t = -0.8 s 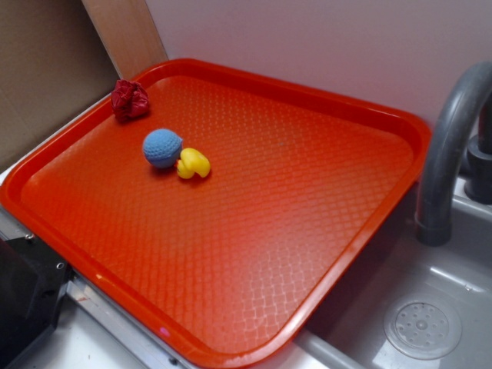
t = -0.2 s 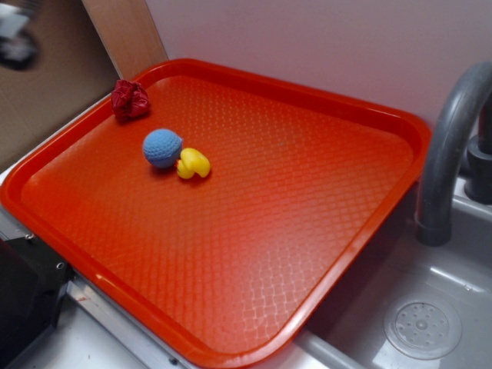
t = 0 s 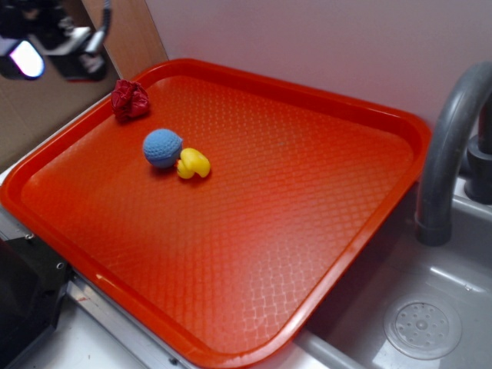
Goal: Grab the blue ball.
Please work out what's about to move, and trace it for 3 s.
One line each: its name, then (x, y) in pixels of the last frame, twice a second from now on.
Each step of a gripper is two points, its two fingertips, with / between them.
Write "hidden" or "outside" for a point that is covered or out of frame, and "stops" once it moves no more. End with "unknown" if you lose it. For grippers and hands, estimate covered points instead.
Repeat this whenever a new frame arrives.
blue crocheted ball: (162, 148) (162, 148) (162, 148) (163, 149) (173, 152) (168, 159) (102, 98)
yellow rubber duck: (193, 164) (193, 164) (193, 164) (193, 164) (197, 164) (206, 168) (208, 168)
robot's right gripper: (33, 68)/(81, 69) (93, 103)/(142, 83) (94, 103)/(143, 82) (124, 132)/(171, 111) (161, 145)/(197, 131) (169, 158)/(196, 152) (99, 80)/(122, 78)

